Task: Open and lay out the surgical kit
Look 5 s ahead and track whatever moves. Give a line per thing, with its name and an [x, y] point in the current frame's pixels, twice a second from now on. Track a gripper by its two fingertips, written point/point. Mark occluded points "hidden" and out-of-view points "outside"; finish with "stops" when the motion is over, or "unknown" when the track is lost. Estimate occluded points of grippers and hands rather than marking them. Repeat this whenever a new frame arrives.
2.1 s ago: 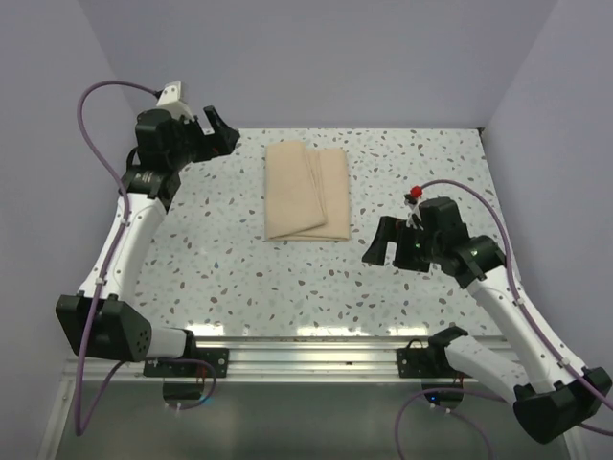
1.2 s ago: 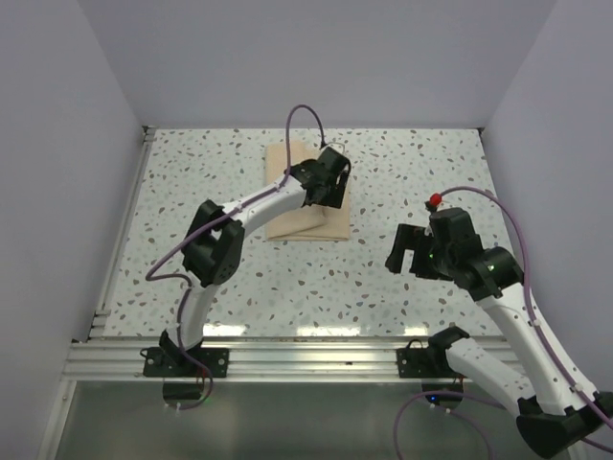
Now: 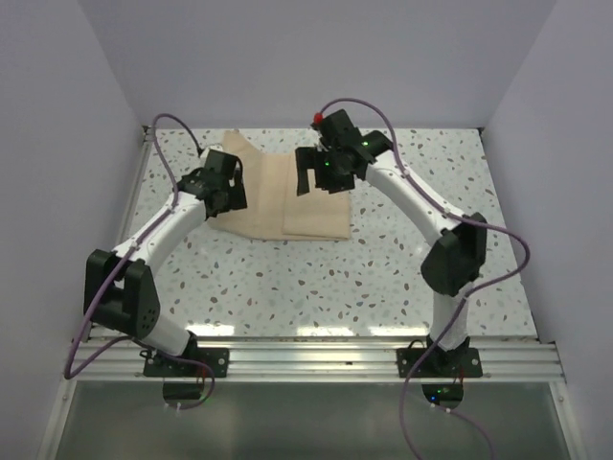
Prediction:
beige cloth wrap: [281, 194] [281, 195] [281, 196] [293, 196] [316, 196] [316, 196] [316, 196] [316, 196] [315, 196] [312, 206] [309, 233]
robot's left gripper: [200, 208]/[233, 202] [201, 220]/[233, 215] [218, 238]/[218, 238] [218, 232]/[218, 232] [217, 230]/[217, 230] [216, 233]/[216, 233] [214, 239]/[214, 239] [213, 244]/[213, 244] [209, 240]/[210, 240] [190, 199]/[199, 197] [173, 176]/[183, 172]
robot's right gripper: [299, 194]/[329, 192] [279, 227]/[301, 223] [292, 225]/[292, 225] [410, 197]/[411, 197] [402, 204]/[435, 211] [382, 151]/[399, 157] [395, 157]/[410, 164] [401, 163]/[405, 165] [403, 165]/[403, 165] [371, 160]/[371, 160] [407, 262]/[407, 262]

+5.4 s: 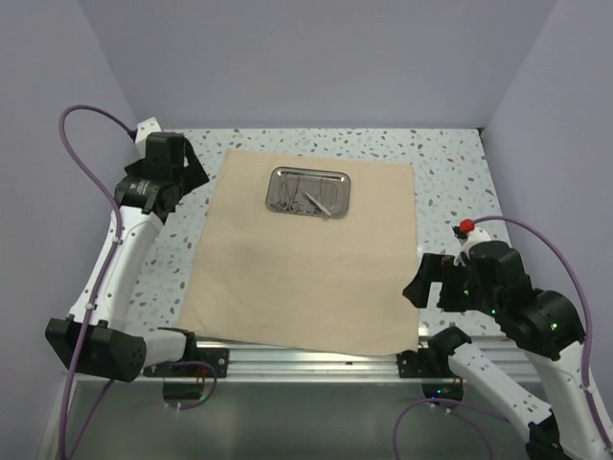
steel tweezers: [317, 204] [317, 204] [317, 204] [317, 204] [317, 204] [319, 204] [323, 203] [326, 203] [328, 204] [323, 225] [306, 271]
robot's left gripper: [162, 191]/[194, 176] [187, 199]/[217, 191] [214, 214]/[234, 209] [219, 213]/[236, 209] [219, 209]/[236, 205] [217, 209]/[235, 205] [218, 209]/[236, 205] [218, 211]/[235, 207] [218, 210]/[235, 207] [221, 212]/[250, 205] [234, 199]/[259, 193]
robot's right gripper: [404, 289]/[439, 291] [361, 232]/[394, 233] [315, 179]/[325, 179] [312, 193]/[324, 191] [312, 206]/[325, 204] [323, 206]/[323, 206] [320, 208]/[339, 203] [327, 212]/[332, 211] [329, 211]/[329, 211] [312, 238]/[312, 238] [305, 279]/[305, 279]

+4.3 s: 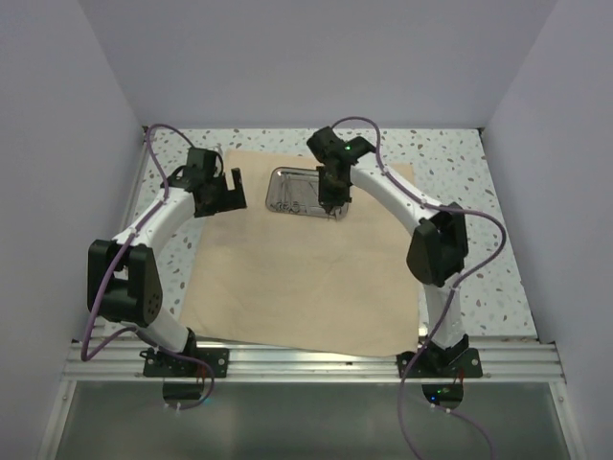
steel tweezers: [331, 205] [307, 265] [304, 282] stops
steel scissors: [292, 197] [292, 197] [292, 197] [292, 197] [292, 197] [292, 197] [293, 198] [294, 198] [291, 201] [279, 207] [266, 217]
robot's left gripper: [215, 212]/[245, 206] [228, 198]/[247, 193] [228, 193]/[254, 186] [228, 180]/[251, 176] [269, 189]/[286, 189] [290, 191]/[304, 192] [286, 193]/[299, 194] [292, 195]/[298, 195] [297, 195]/[297, 195] [294, 185]/[294, 185] [269, 212]/[269, 212]
robot's right gripper: [328, 211]/[328, 211] [304, 273]/[304, 273] [281, 291]/[306, 295] [281, 263]/[316, 265] [331, 224]/[366, 228] [339, 224]/[373, 226] [345, 227]/[378, 228] [346, 229]/[378, 230] [346, 233]/[375, 234] [348, 238]/[376, 240] [357, 242]/[385, 246]

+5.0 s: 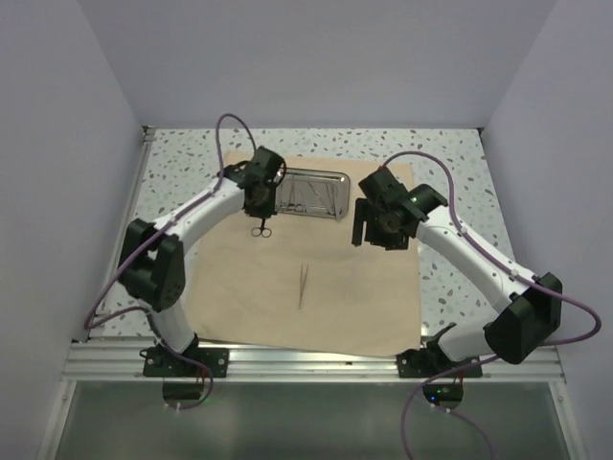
steel scissors: [262, 221] [252, 254] [243, 280] stops
robot's left gripper: [266, 216]/[266, 216] [240, 266]/[253, 267] [268, 202]/[281, 203] [281, 175]/[290, 175] [278, 180]/[285, 180] [282, 183]/[287, 182] [287, 182]/[287, 182] [287, 176]/[287, 176] [281, 173]/[281, 173] [280, 188]/[289, 188] [284, 177]/[294, 177]
robot's right gripper: [358, 244]/[386, 247] [368, 260]/[396, 263] [372, 259]/[401, 263] [373, 251]/[402, 252] [375, 245]/[403, 245] [373, 244]/[401, 245] [373, 244]/[400, 245] [371, 243]/[397, 245] [372, 246]/[397, 248] [373, 249]/[399, 252] [377, 250]/[402, 251]

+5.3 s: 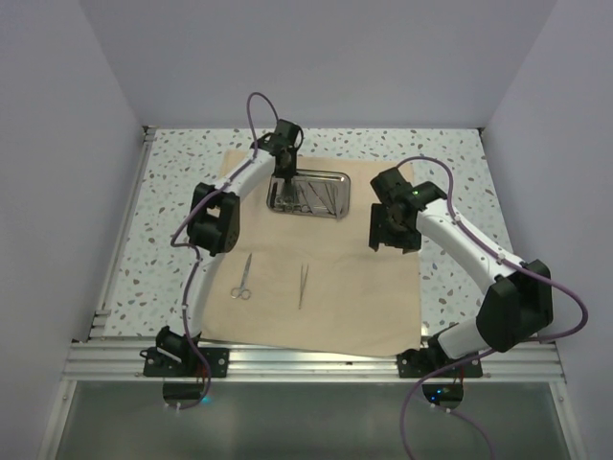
steel scissors: [285, 195] [285, 189] [258, 236] [248, 269] [250, 279] stops
steel scissors: [298, 197] [298, 197] [298, 197] [298, 197] [298, 197] [298, 197] [297, 197] [294, 196] [287, 190] [271, 205] [248, 264]
robot's left gripper: [288, 177]/[288, 177] [290, 171]/[290, 171] [267, 195]/[267, 195] [250, 249]/[250, 249] [251, 226]/[275, 227] [289, 174]/[307, 175] [290, 178]/[298, 178] [295, 177]/[295, 177] [291, 170]/[291, 170] [271, 173]/[271, 173] [245, 234]/[254, 234]
robot's right gripper: [377, 249]/[403, 251] [379, 247]/[404, 249] [378, 248]/[415, 255] [404, 291]/[441, 298] [407, 286]/[443, 298] [408, 273]/[445, 285] [403, 273]/[441, 283] [399, 268]/[437, 276] [399, 265]/[436, 273] [398, 269]/[435, 278] [388, 269]/[422, 276]

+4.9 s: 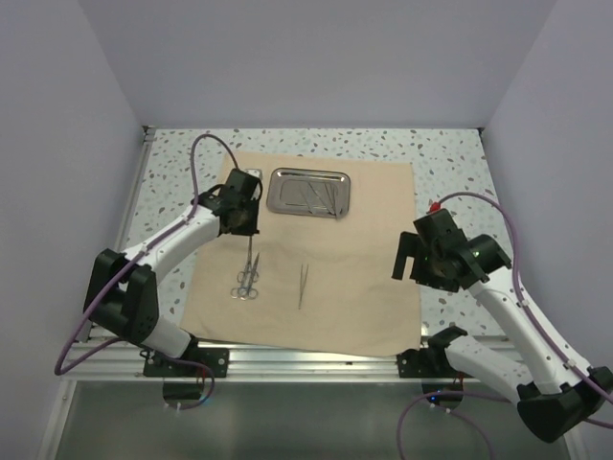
slim steel scalpel handle: [319, 195] [319, 195] [319, 195] [318, 196] [314, 200] [315, 200] [328, 199] [374, 272] [379, 293] stops
robot's left gripper: [251, 231]/[251, 231] [234, 222]/[265, 222] [236, 223]/[266, 223] [235, 224]/[264, 225] [229, 231]/[258, 232] [226, 230]/[255, 231] [228, 230]/[256, 230] [250, 204]/[277, 205] [286, 196]/[309, 198] [301, 204]/[317, 206] [308, 210]/[310, 210]
robot's right gripper: [396, 276]/[432, 284] [346, 210]/[372, 214] [301, 197]/[315, 197] [308, 203]/[321, 202] [310, 210]/[312, 210] [310, 210]/[311, 210] [326, 204]/[326, 204] [384, 292]/[384, 292] [367, 299]/[394, 299] [378, 288]/[406, 288] [382, 289]/[409, 288]

